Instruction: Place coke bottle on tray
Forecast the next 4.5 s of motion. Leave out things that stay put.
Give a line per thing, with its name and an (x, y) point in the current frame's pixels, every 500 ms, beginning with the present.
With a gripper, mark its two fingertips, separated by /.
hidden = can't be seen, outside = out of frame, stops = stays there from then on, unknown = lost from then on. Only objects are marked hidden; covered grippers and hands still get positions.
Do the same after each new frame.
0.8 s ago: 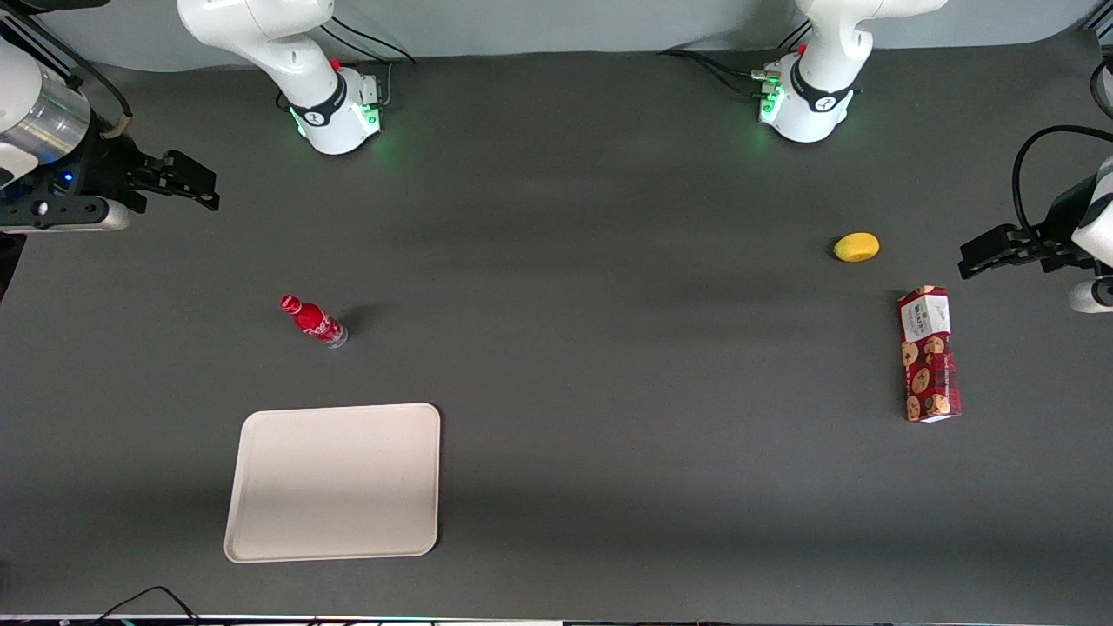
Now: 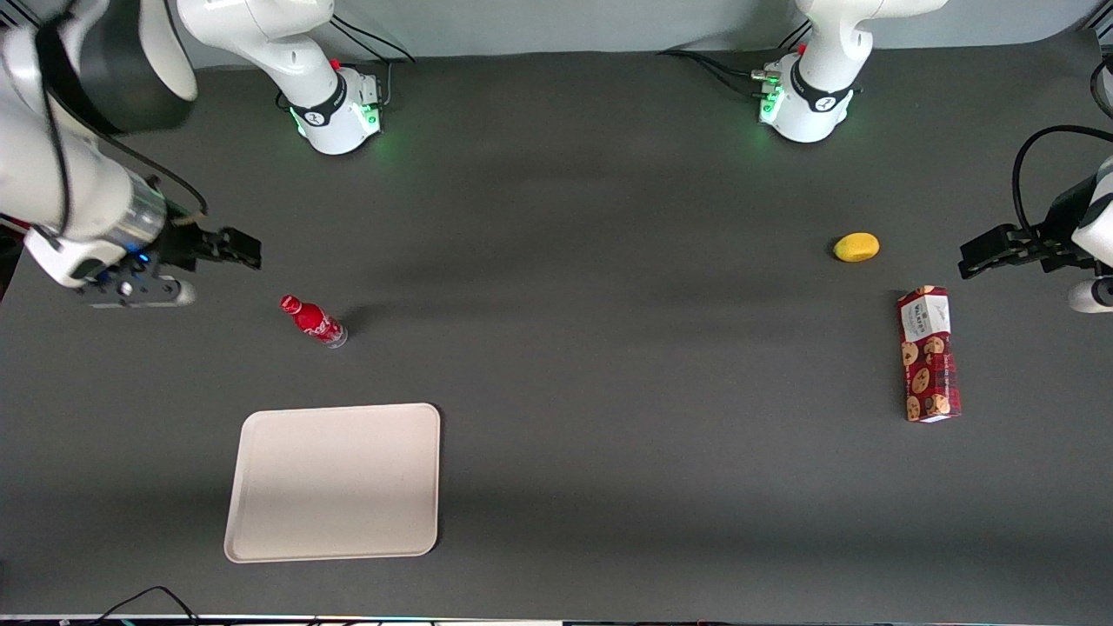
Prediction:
red coke bottle: (315, 322) (315, 322) (315, 322) (312, 321) (296, 319) (263, 321) (233, 365) (236, 440) (248, 455) (249, 456)
gripper: (199, 267)/(259, 265) (253, 303)/(304, 301) (275, 300)/(315, 299) (289, 302)/(304, 301) (287, 301)/(303, 300) (227, 285)/(246, 283) (162, 346)/(183, 339) (198, 430)/(216, 422) (207, 445)/(223, 437) (197, 451)/(235, 432)

